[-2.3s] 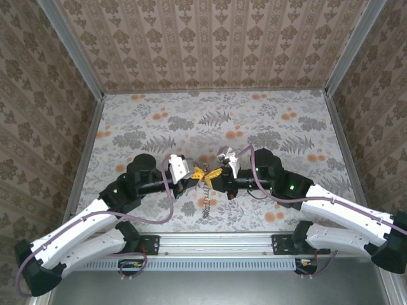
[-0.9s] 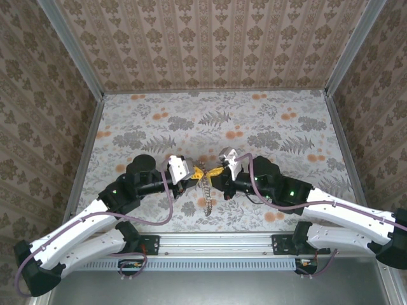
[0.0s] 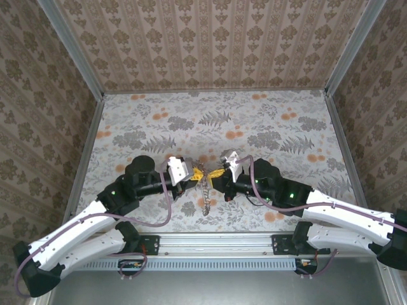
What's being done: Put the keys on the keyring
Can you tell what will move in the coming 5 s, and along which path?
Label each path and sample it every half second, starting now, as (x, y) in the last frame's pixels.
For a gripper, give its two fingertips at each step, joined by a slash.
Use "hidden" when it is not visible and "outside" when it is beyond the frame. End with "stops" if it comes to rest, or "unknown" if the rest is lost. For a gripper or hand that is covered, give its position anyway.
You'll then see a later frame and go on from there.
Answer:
metal keyring plate with small rings: (204, 189) (205, 190) (205, 191) (204, 192) (202, 194) (201, 195) (201, 195) (201, 196) (200, 197) (195, 198) (192, 197)
key with red and white tag: (205, 179) (205, 180) (204, 183) (203, 184) (203, 186) (202, 187) (202, 188) (202, 189) (202, 191) (203, 191) (204, 188)
robot's left gripper: (202, 175)/(202, 175) (201, 175)/(201, 175) (201, 177)/(202, 178) (202, 179)/(202, 179) (201, 180)/(201, 180) (201, 180)/(201, 180) (200, 182)/(200, 183) (200, 183)/(200, 183) (200, 182)/(200, 183) (200, 183)/(200, 184) (199, 179)/(199, 180)
robot's right gripper: (209, 176)/(209, 176) (208, 178)/(212, 174) (211, 179)/(213, 173) (207, 183)/(208, 180) (206, 184)/(207, 182) (205, 185)/(205, 184) (207, 185)/(207, 181) (204, 190)/(204, 187) (208, 190)/(209, 180) (202, 186)/(203, 180) (204, 181)/(204, 180)

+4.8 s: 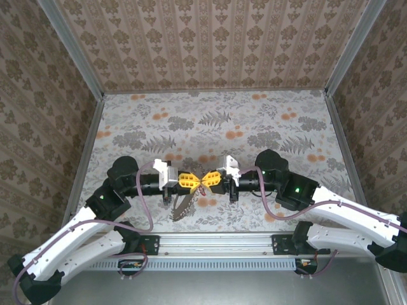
metal keyring plate with small rings: (189, 198) (197, 195) (204, 193) (237, 205) (237, 205) (237, 205) (237, 205) (237, 205) (235, 205) (231, 206) (221, 200)
key with red and white tag: (202, 189) (206, 187) (211, 185) (259, 207) (270, 208) stops
robot's left gripper: (200, 182)/(200, 183) (195, 170)/(196, 173) (199, 173)/(200, 179) (196, 169)/(198, 175) (199, 167)/(202, 173) (201, 167)/(204, 174) (201, 163)/(204, 170) stops
robot's right gripper: (202, 183)/(202, 182) (206, 174)/(206, 173) (210, 175)/(210, 175) (215, 171)/(215, 171) (234, 174)/(246, 167) (243, 188)/(256, 186) (243, 197)/(256, 197) (245, 198)/(254, 198) (247, 199)/(252, 199) (246, 197)/(246, 197) (229, 182)/(229, 182)

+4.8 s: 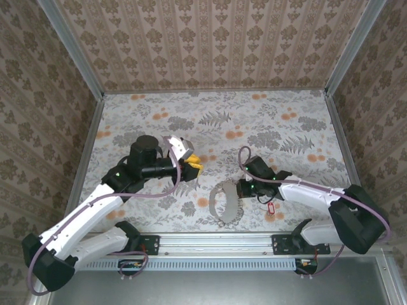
metal keyring plate with small rings: (226, 203) (212, 195) (209, 193) stops
robot's left gripper: (200, 161)/(203, 167) (198, 163)/(202, 167) (199, 169)/(203, 172) (201, 171)/(205, 173) (202, 177)/(206, 179) stops
robot's right gripper: (238, 190)/(239, 190) (220, 180)/(221, 180) (222, 185)/(226, 184) (217, 178)/(224, 175) (214, 181)/(221, 179) (215, 185)/(221, 183) (218, 187)/(222, 185) stops

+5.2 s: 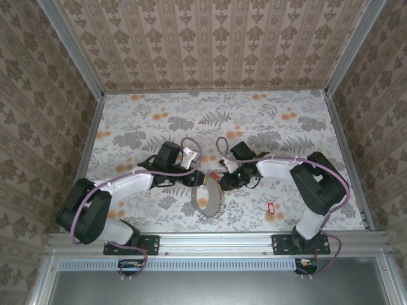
metal keyring plate with small rings: (207, 195) (209, 194) (209, 194) (209, 194) (209, 194) (209, 194) (209, 194) (209, 194) (209, 195) (209, 194) (219, 199)
robot's left gripper: (203, 179)/(206, 180) (203, 179)/(206, 180) (203, 179)/(206, 180) (202, 180)/(205, 181) (202, 180)/(205, 181) (202, 180)/(205, 181) (202, 179)/(205, 180) (202, 179)/(205, 180) (202, 179)/(205, 180) (202, 177)/(205, 179) (200, 170)/(202, 173)
robot's right gripper: (221, 188)/(223, 188) (220, 186)/(223, 185) (221, 185)/(224, 184) (221, 185)/(224, 185) (221, 186)/(224, 186) (223, 188)/(226, 187) (223, 188)/(226, 187) (224, 189)/(226, 188) (224, 189)/(226, 189) (222, 186)/(222, 186) (216, 181)/(216, 181)

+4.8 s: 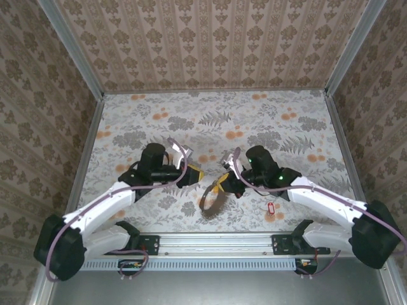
metal keyring plate with small rings: (215, 198) (226, 201) (226, 201) (224, 201) (223, 201) (223, 201) (222, 200) (221, 200) (217, 197) (212, 197) (208, 197)
robot's right gripper: (218, 184)/(218, 183) (220, 178)/(225, 173) (237, 194)/(246, 192) (239, 207)/(244, 206) (236, 206)/(239, 205) (235, 205)/(237, 205) (236, 205)/(236, 205) (235, 204)/(235, 204) (226, 187)/(226, 186) (210, 176)/(210, 176) (207, 176)/(207, 175)

